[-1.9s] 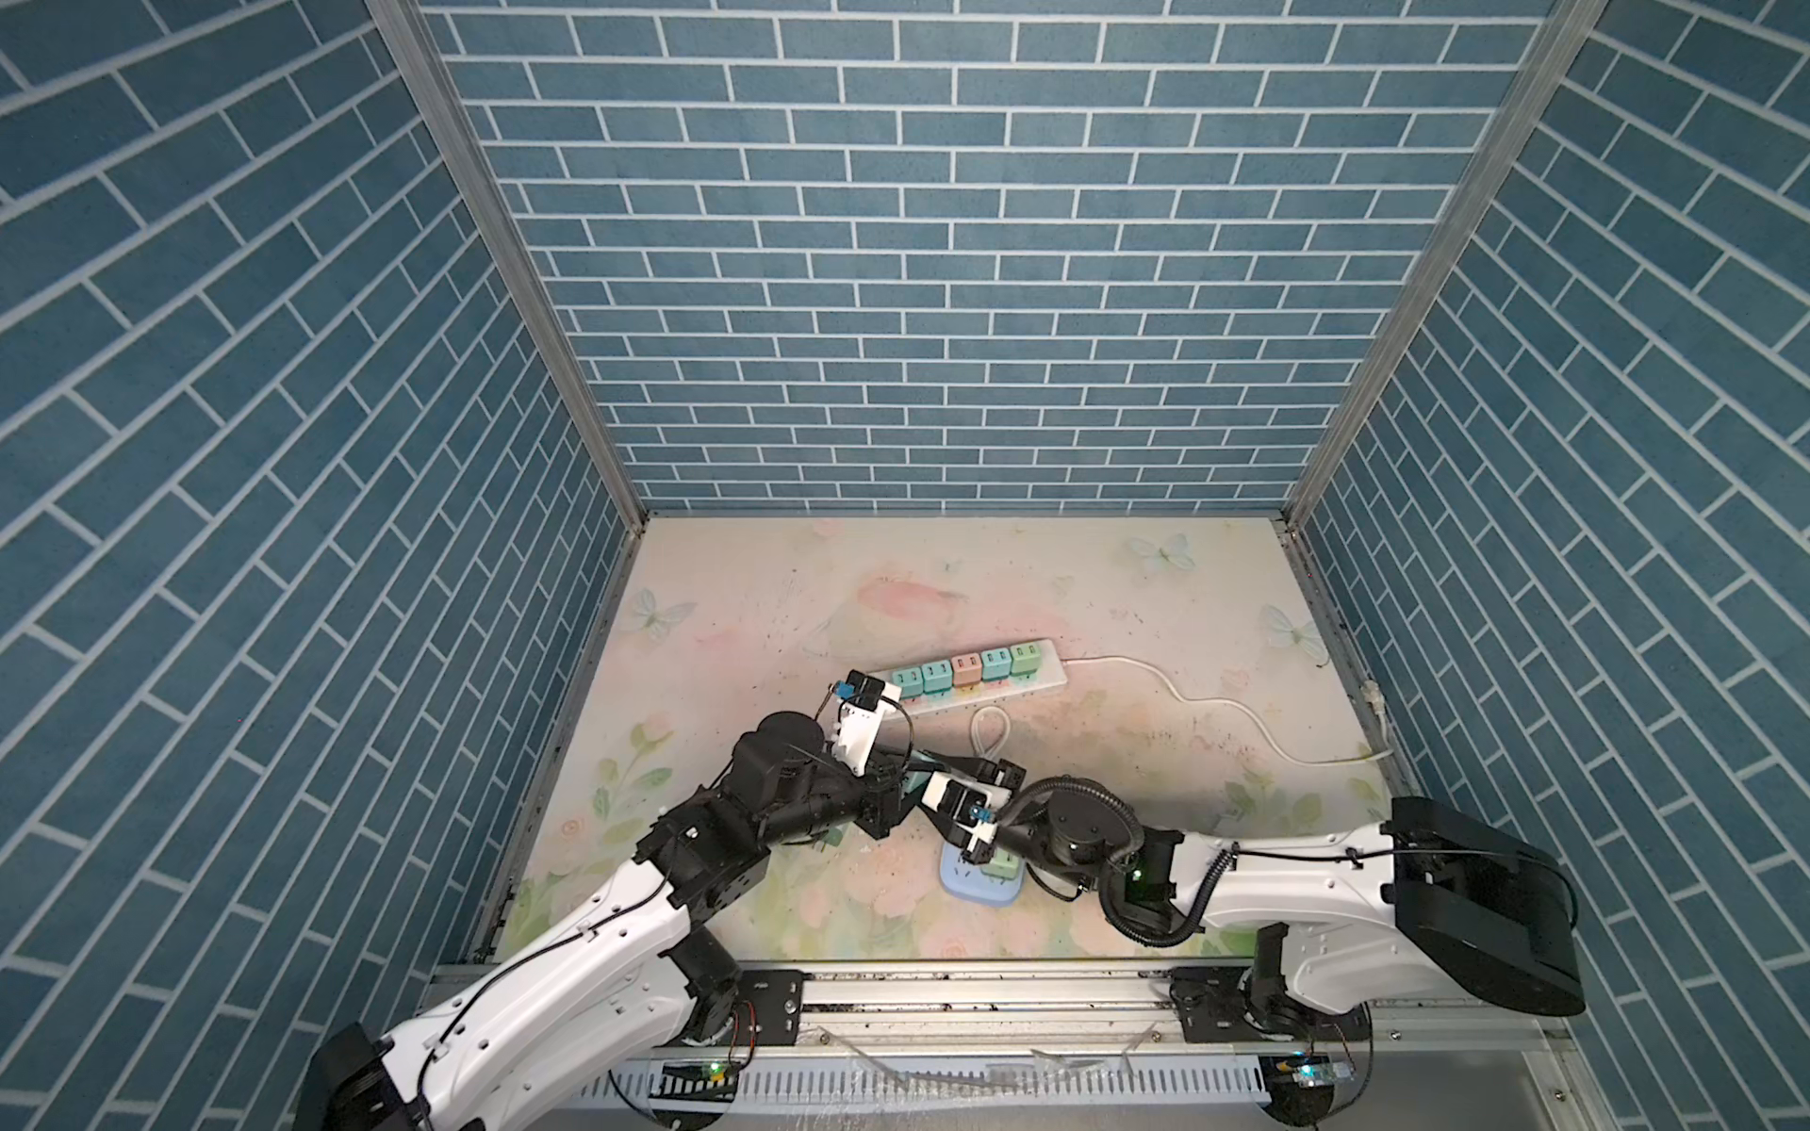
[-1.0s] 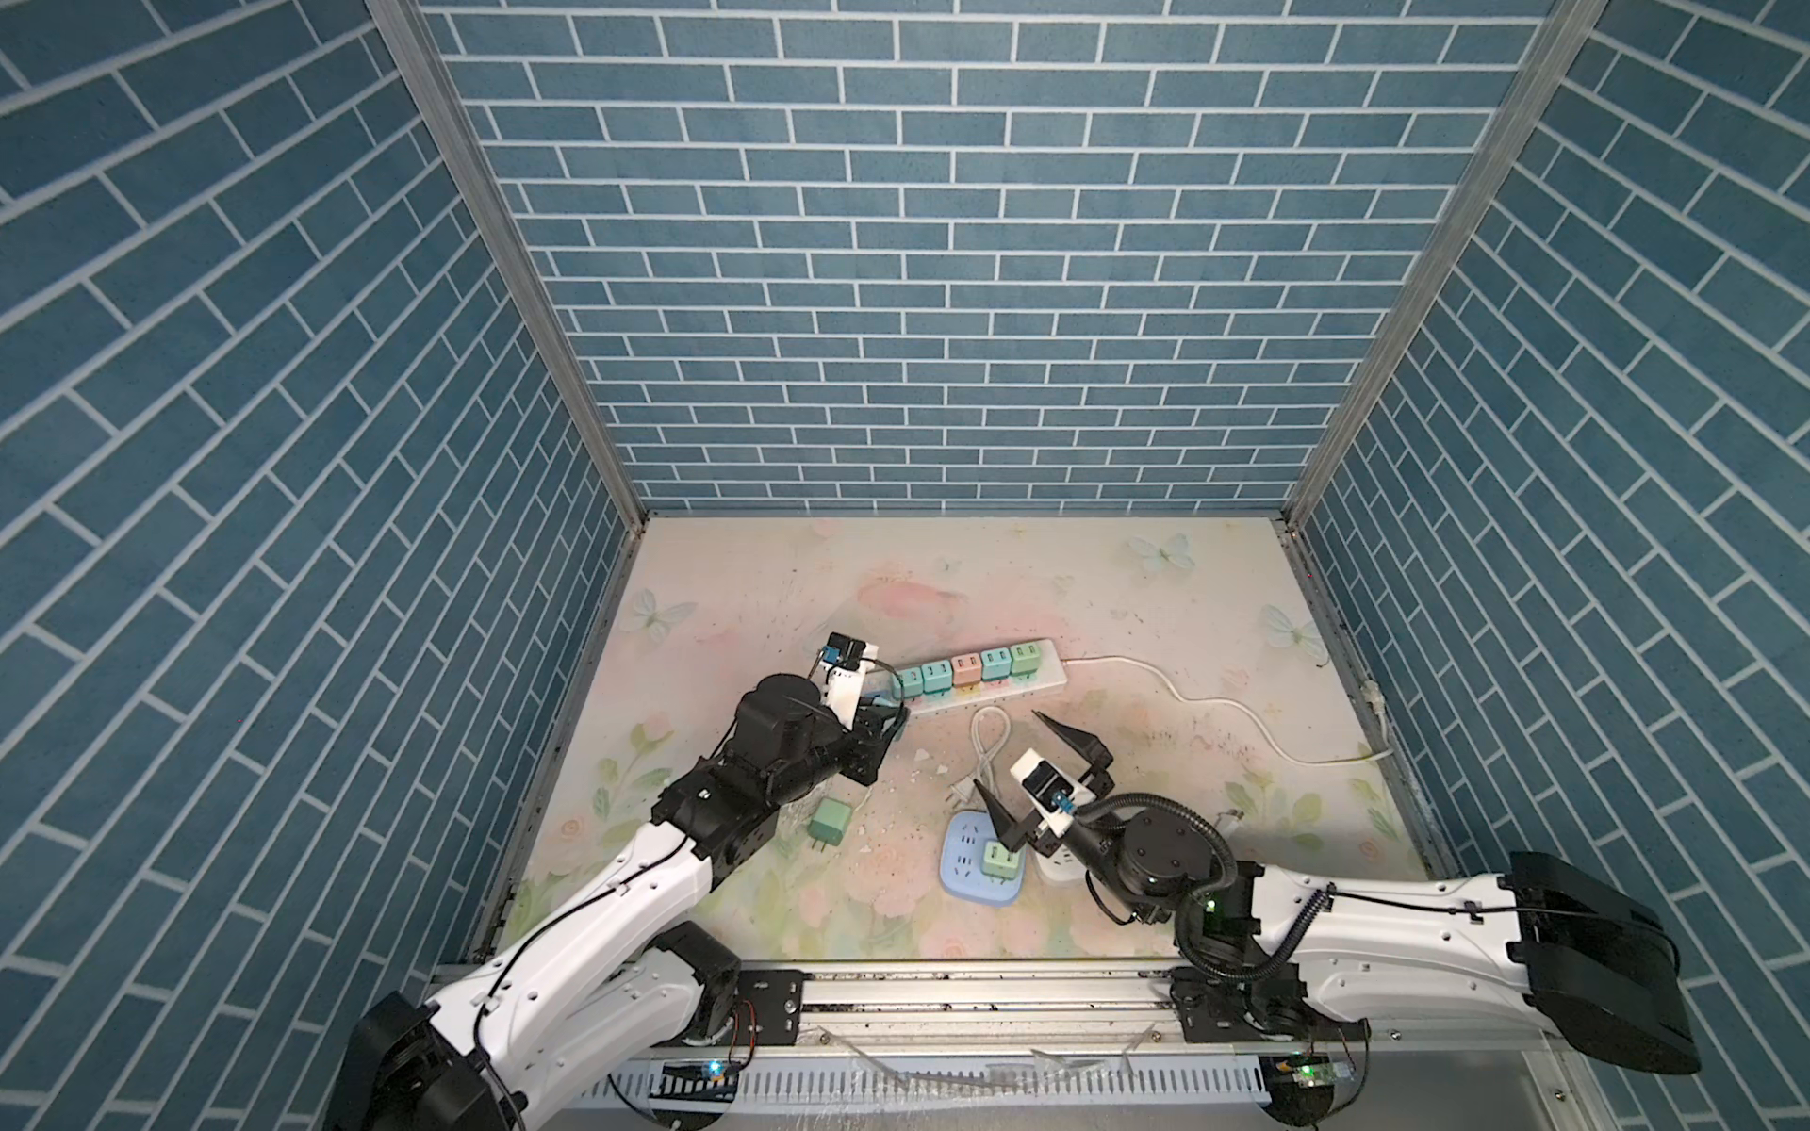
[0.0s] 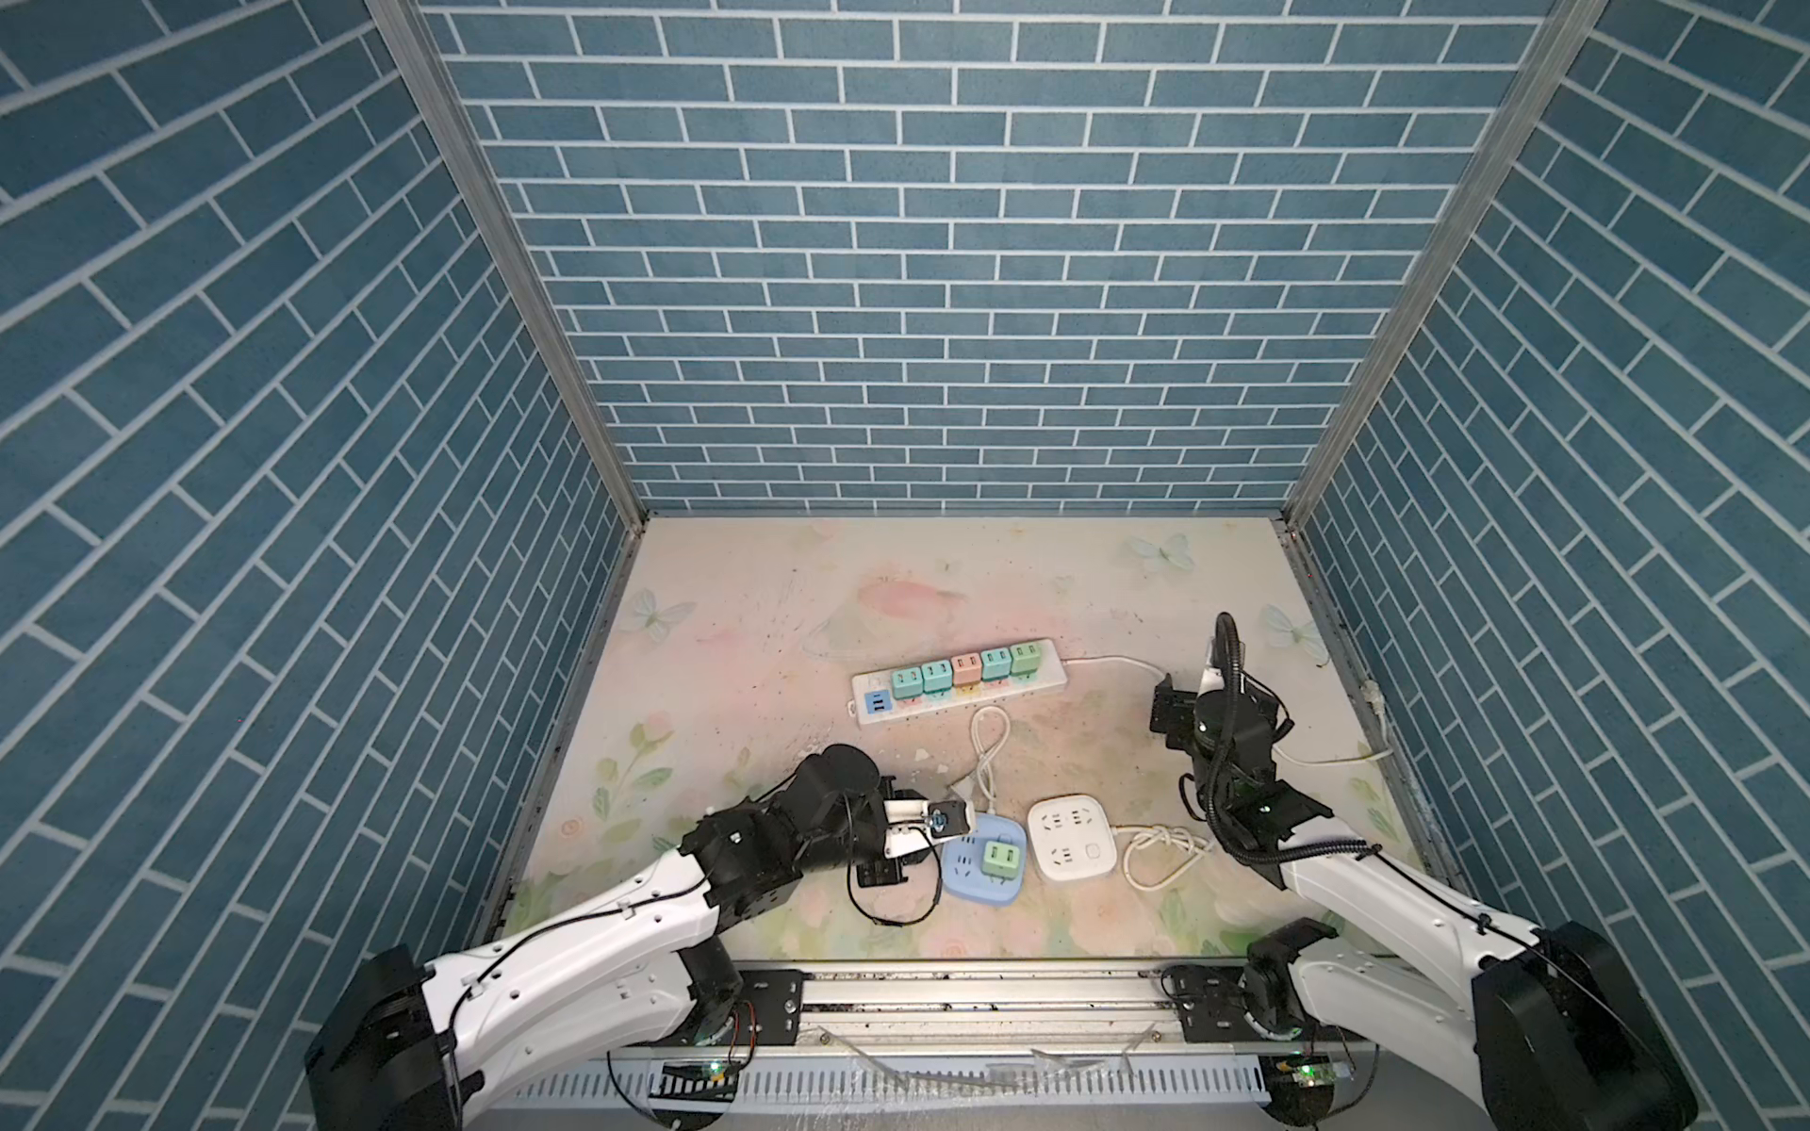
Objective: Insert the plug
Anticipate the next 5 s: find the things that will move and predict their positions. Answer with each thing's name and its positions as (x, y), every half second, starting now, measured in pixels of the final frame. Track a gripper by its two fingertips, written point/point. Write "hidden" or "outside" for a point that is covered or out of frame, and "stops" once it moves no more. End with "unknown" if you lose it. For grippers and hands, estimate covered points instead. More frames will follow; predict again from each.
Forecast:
robot's left gripper: (942, 810)/(946, 836) (968, 831)/(967, 857) (973, 854)/(969, 879) (981, 851)/(977, 875) (985, 850)/(980, 875) (994, 848)/(990, 872) (992, 824)/(984, 896) (899, 701)/(951, 769) (781, 733)/(855, 756) stops
robot's right gripper: (1167, 678)/(1241, 687) (1157, 678)/(1227, 685) (1155, 679)/(1224, 684) (1154, 679)/(1222, 684) (1153, 682)/(1221, 687) (1153, 682)/(1221, 687) (1152, 687)/(1217, 691) (1081, 739)/(1110, 734) (1053, 812)/(1063, 808) (1049, 864)/(1058, 859) (1040, 886)/(1050, 878)

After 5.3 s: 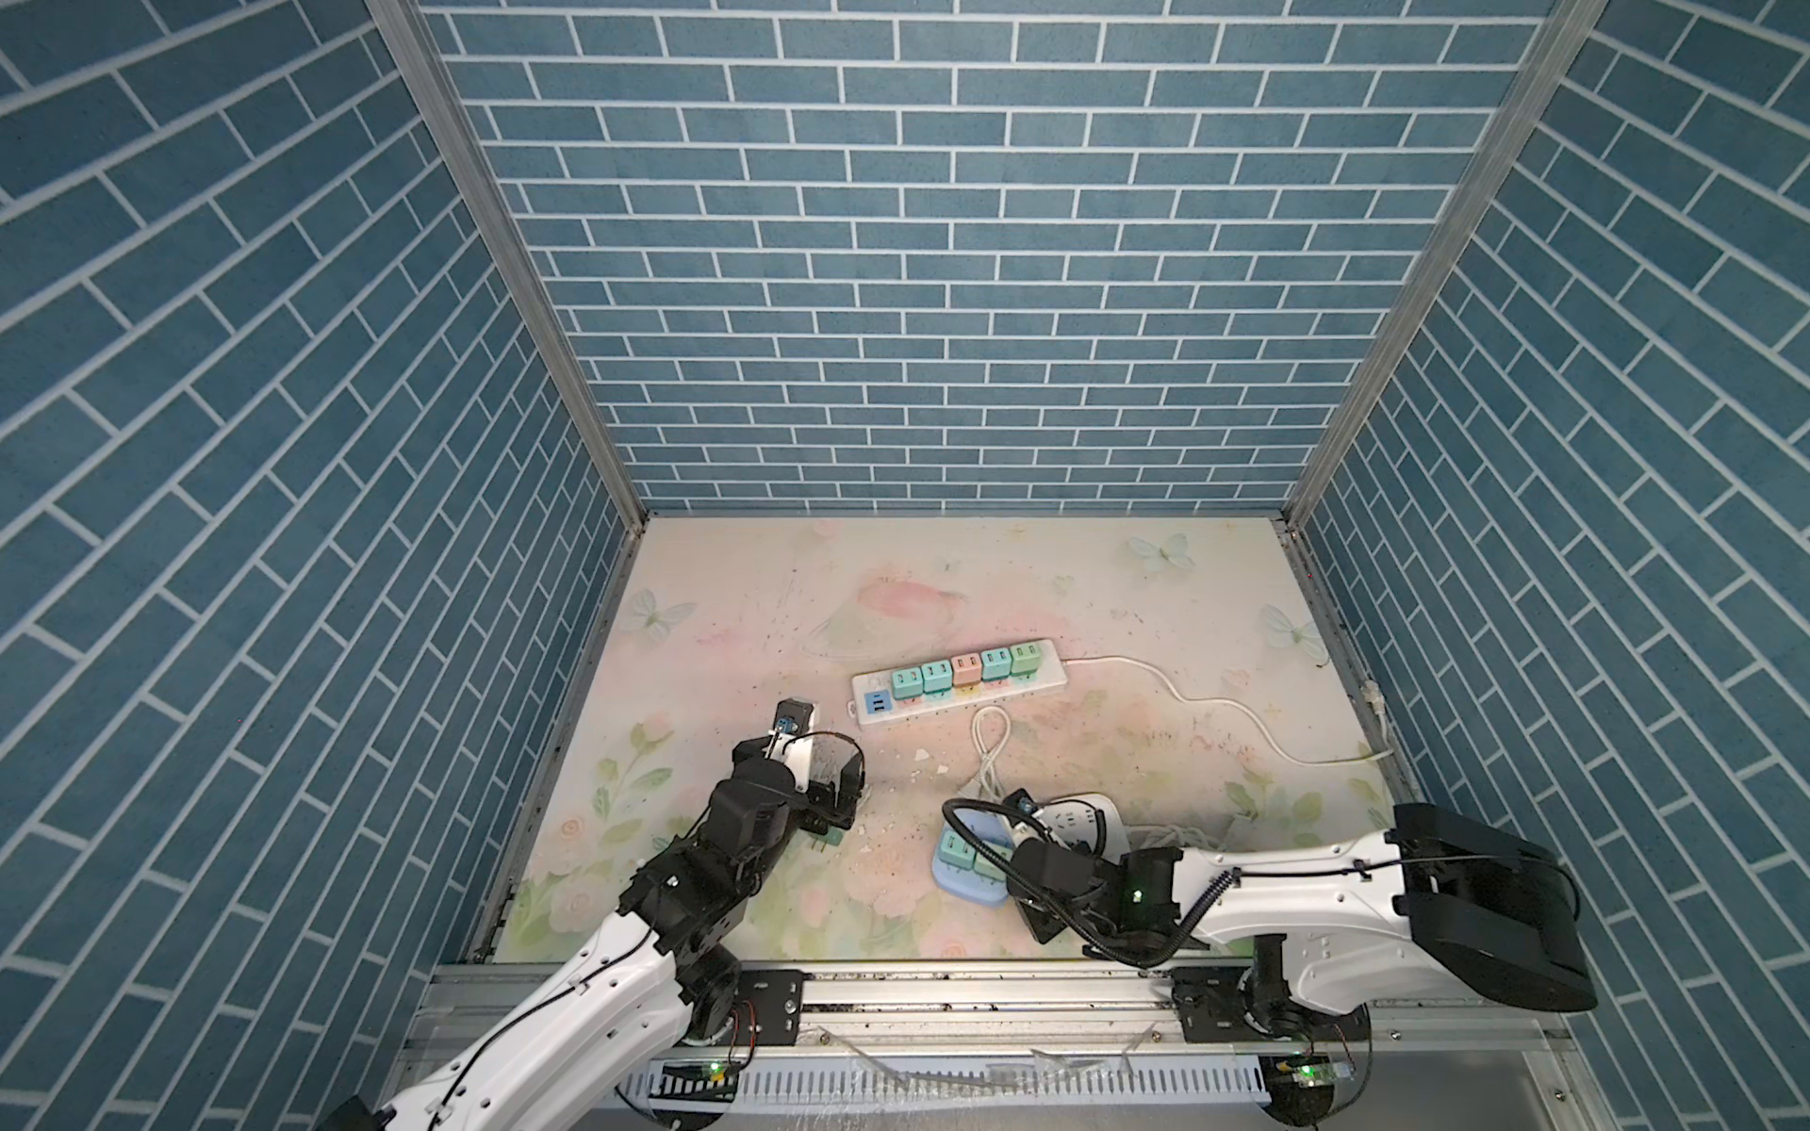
teal plug adapter: (959, 845) (914, 831) (896, 826) stops
blue square power socket: (976, 857) (933, 845) (916, 840) stops
white square power socket: (1083, 834) (1083, 834) hidden (1083, 834) (1083, 833) (1078, 819) (1065, 782) (1059, 775) (1054, 769) (1049, 767) (1047, 782)
robot's right gripper: (1019, 881)/(1028, 874) (967, 834)/(975, 829) (1008, 775)/(1031, 767) (1145, 792)/(1178, 794) (1162, 830)/(1212, 853) (1146, 809)/(1193, 839) (1114, 751)/(1156, 773) (1111, 746)/(1155, 763) (1062, 708)/(1106, 714) (1033, 722)/(1078, 722) (1013, 718)/(1056, 715)

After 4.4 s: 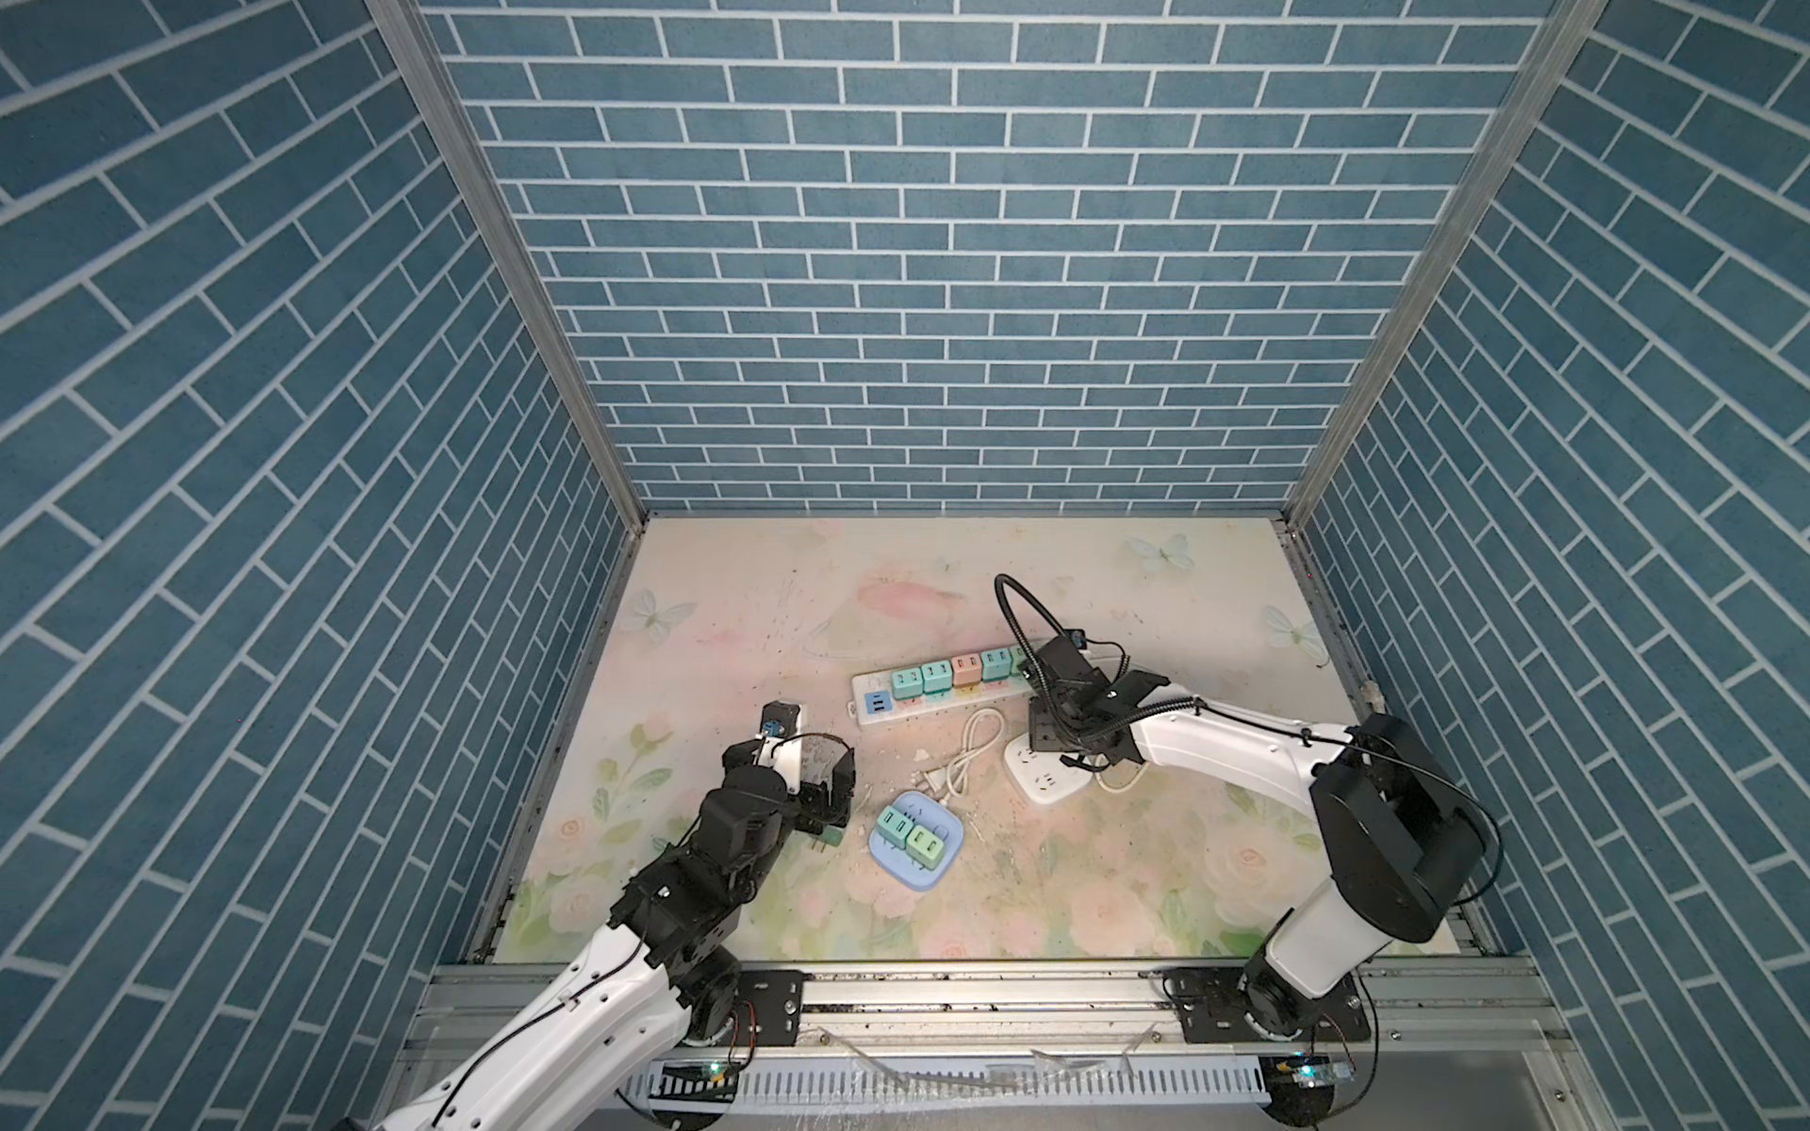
white square power socket: (1049, 763) (1048, 779) (1045, 811) (1044, 866) stops
robot's left gripper: (777, 737)/(851, 753) (777, 737)/(851, 753) (777, 737)/(851, 753) (775, 735)/(849, 751) (710, 757)/(790, 744) (642, 801)/(711, 752) (639, 816)/(705, 762) (617, 837)/(681, 776) stops
robot's right gripper: (1038, 723)/(1083, 724) (1014, 713)/(1057, 711) (1001, 765)/(1042, 757) (994, 829)/(1035, 811) (993, 772)/(1037, 753) (892, 771)/(929, 745) (825, 806)/(856, 782) (807, 823)/(845, 807) (806, 840)/(852, 829) (774, 832)/(824, 820) (788, 828)/(821, 816)

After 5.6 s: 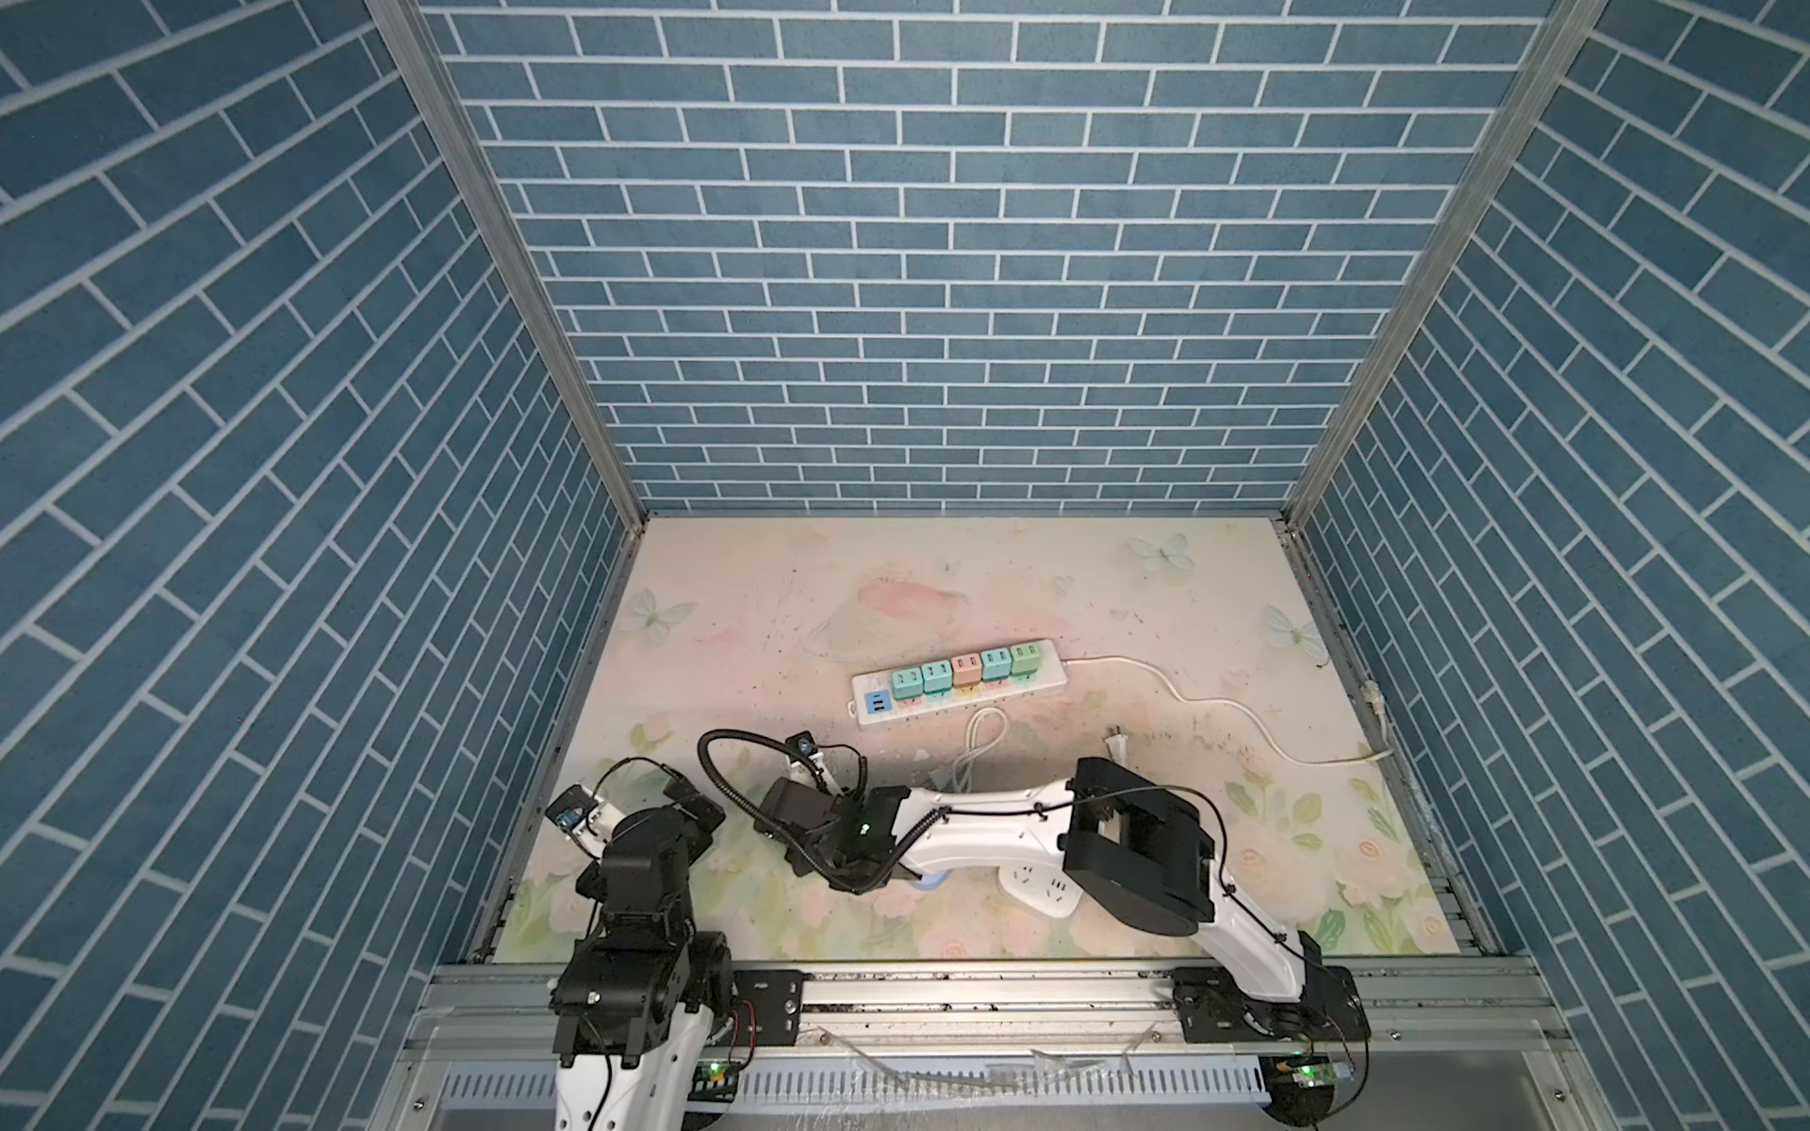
green plug adapter: hidden (899, 738) (961, 746) (991, 773) (990, 799) (990, 803) hidden hidden (970, 769) hidden hidden
robot's left gripper: (618, 839)/(681, 777) (640, 824)/(704, 771) (722, 764)/(782, 742) (824, 738)/(871, 752) (924, 774)/(968, 806) (954, 774)/(993, 804) (979, 786)/(1006, 809) (987, 785)/(1004, 798) (948, 727)/(966, 741) (975, 775)/(983, 800) (1043, 860)/(1039, 887)
robot's right gripper: (793, 824)/(823, 811) (849, 771)/(878, 755) (947, 754)/(975, 731) (979, 788)/(1002, 759) (976, 814)/(994, 780) (968, 819)/(985, 784) (962, 819)/(979, 784) (963, 817)/(987, 771) (996, 795)/(1056, 731) (1125, 717)/(1209, 708) (1182, 712)/(1264, 724)

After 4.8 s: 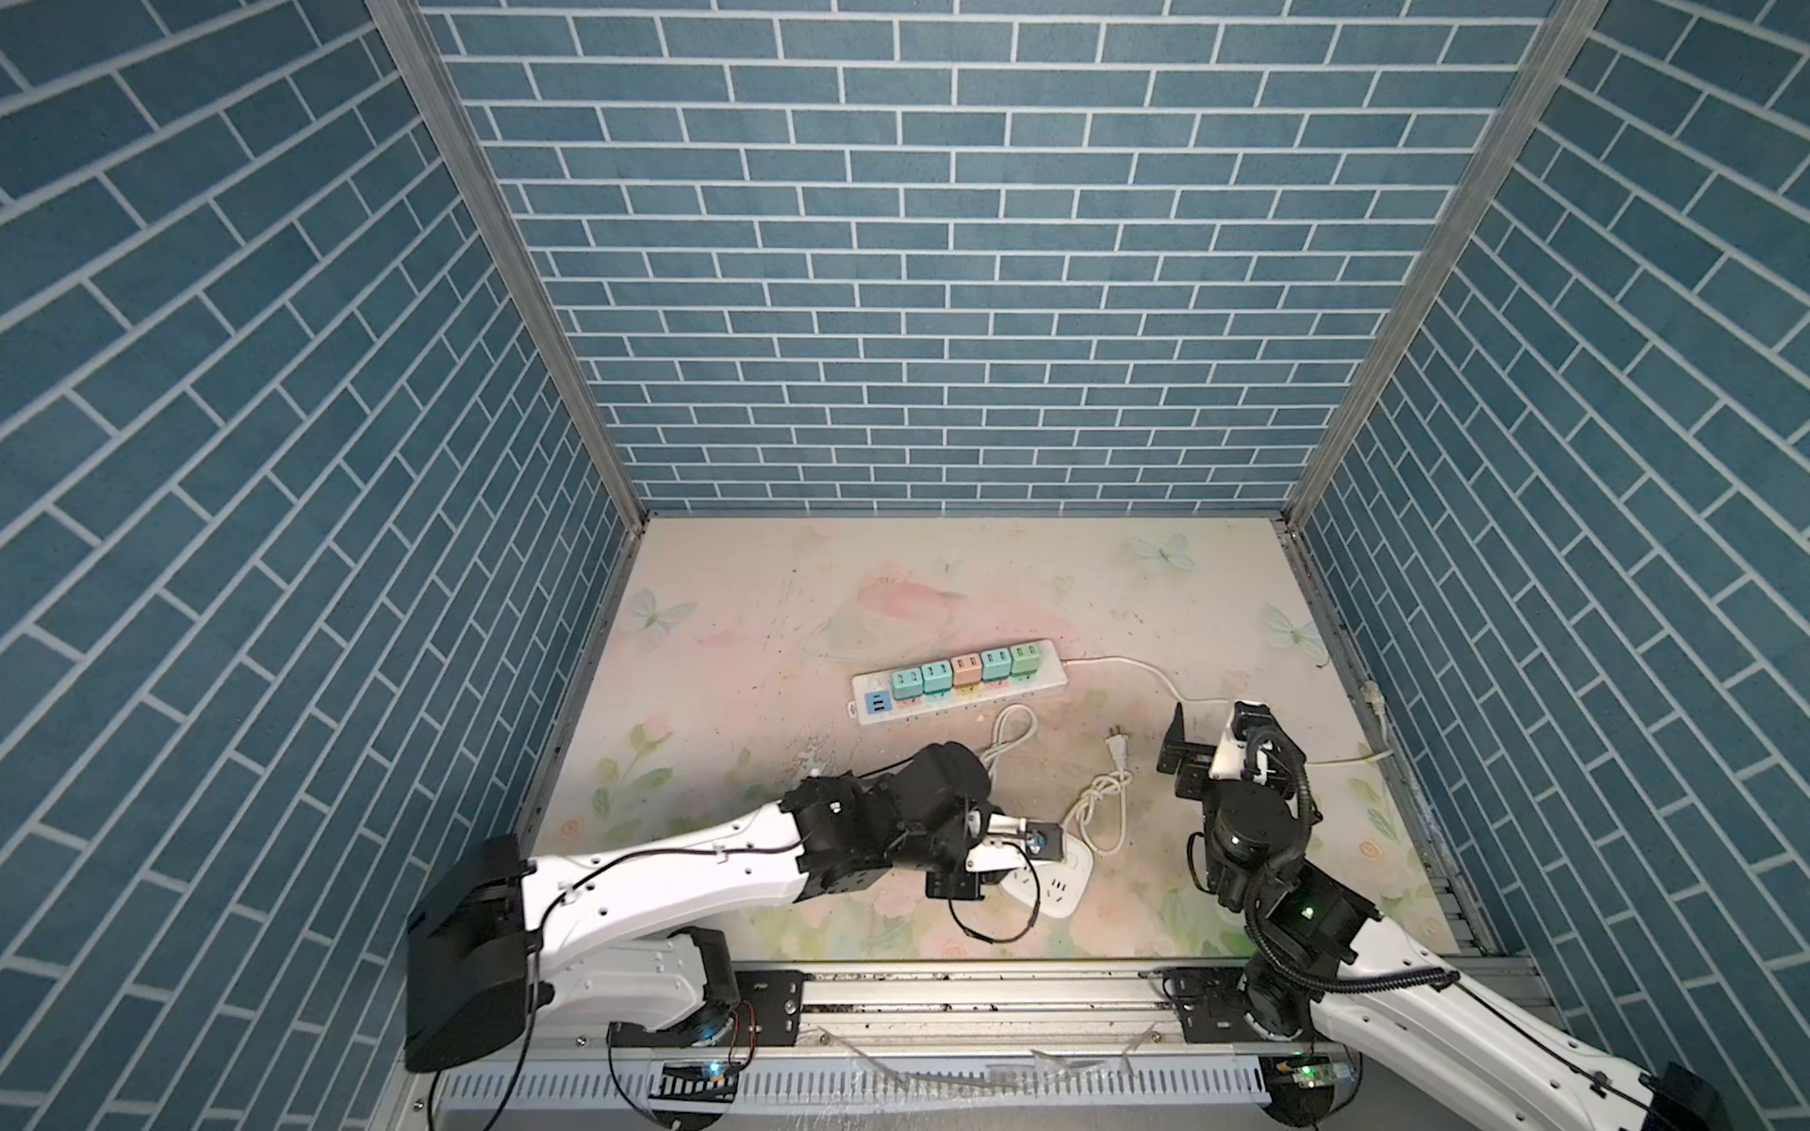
robot's left gripper: (1015, 836)/(1015, 863) (1049, 868)/(1044, 894) (1069, 871)/(1060, 895) (1077, 876)/(1068, 899) (1074, 877)/(1065, 899) (1075, 866)/(1067, 889) (1079, 839)/(1073, 861) (1079, 839)/(1073, 861) (1084, 767)/(1072, 853) (734, 657)/(815, 674) (689, 707)/(764, 704)
robot's right gripper: (1178, 707)/(1262, 718) (1184, 706)/(1264, 721) (1178, 708)/(1256, 722) (1176, 708)/(1254, 722) (1176, 708)/(1254, 722) (1176, 708)/(1253, 722) (1176, 708)/(1254, 722) (1177, 708)/(1255, 722) (1188, 696)/(1266, 717) (1158, 639)/(1234, 655) (1205, 680)/(1281, 687)

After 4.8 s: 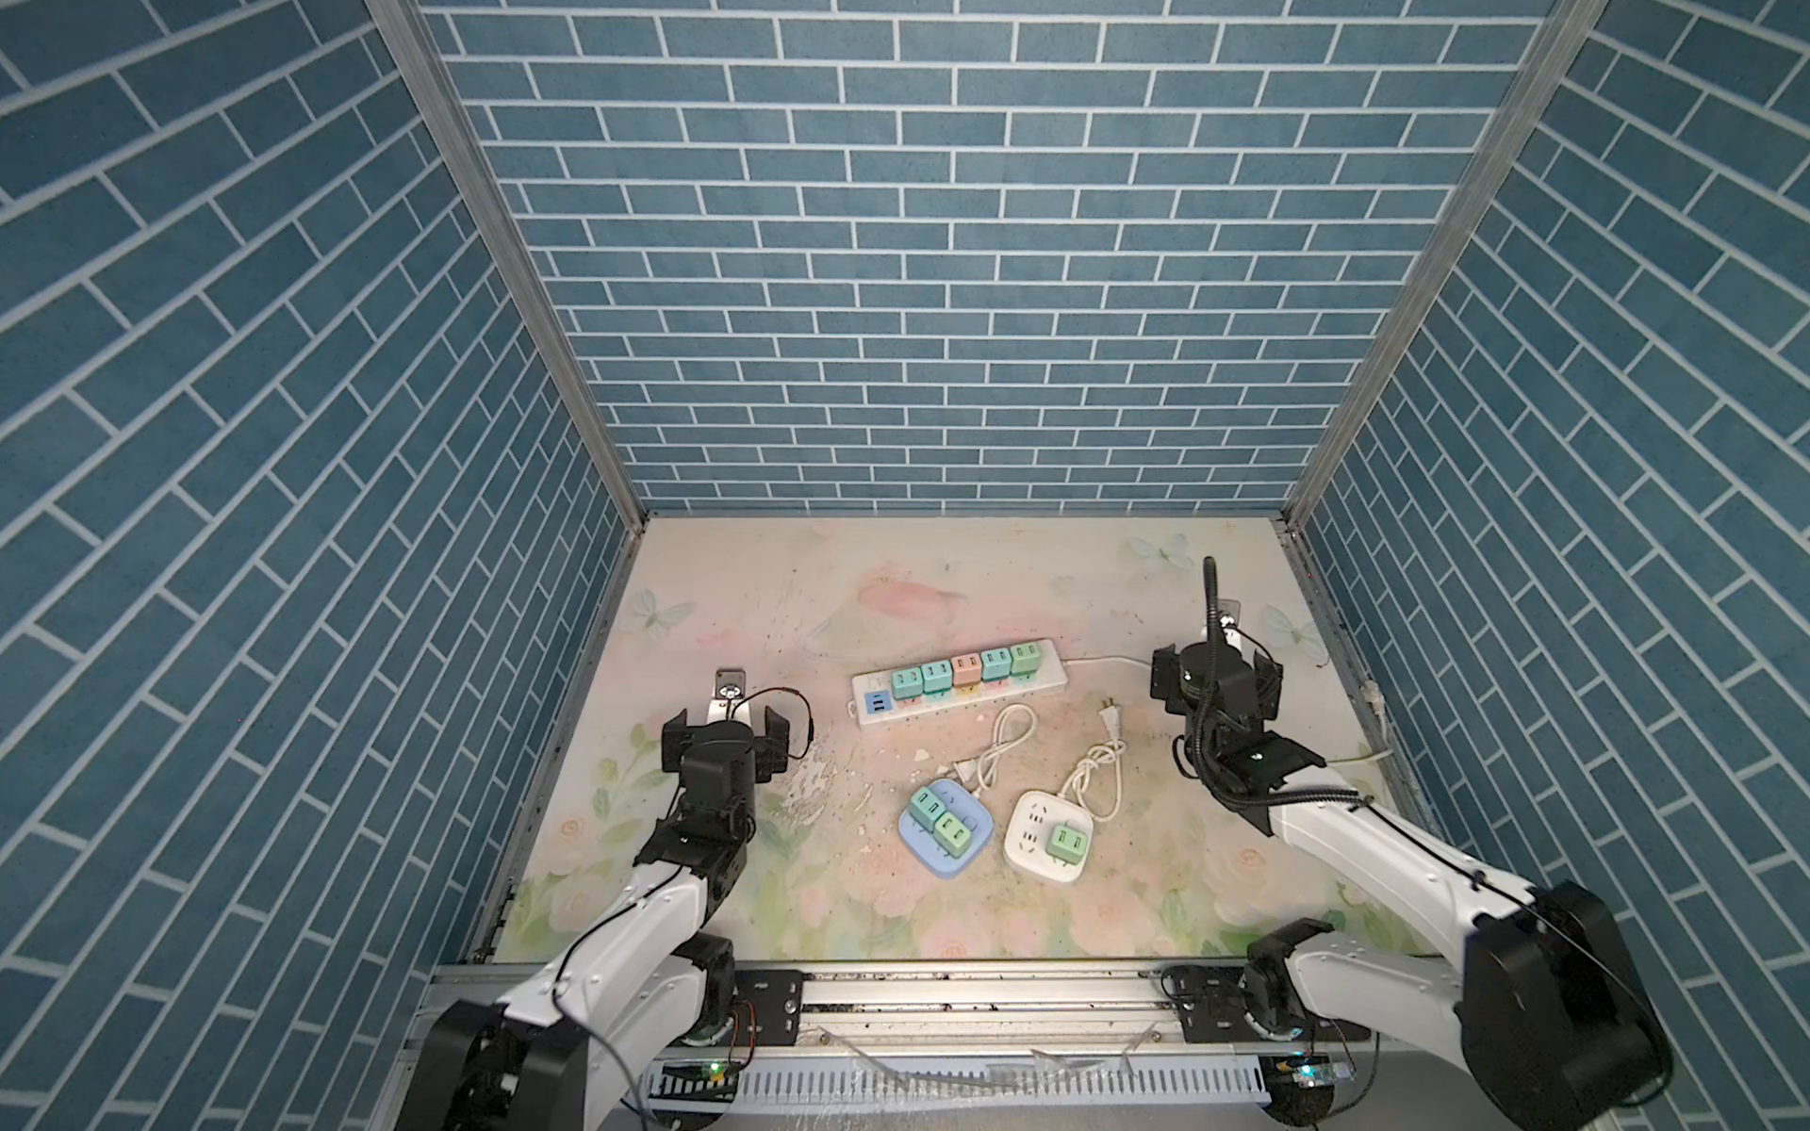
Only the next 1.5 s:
robot's left gripper: (688, 712)/(765, 711) (679, 692)/(754, 684) (705, 661)/(777, 661) (700, 660)/(770, 658)
robot's right gripper: (1176, 648)/(1254, 658) (1214, 678)/(1289, 688) (1229, 665)/(1302, 681) (1208, 665)/(1279, 676)

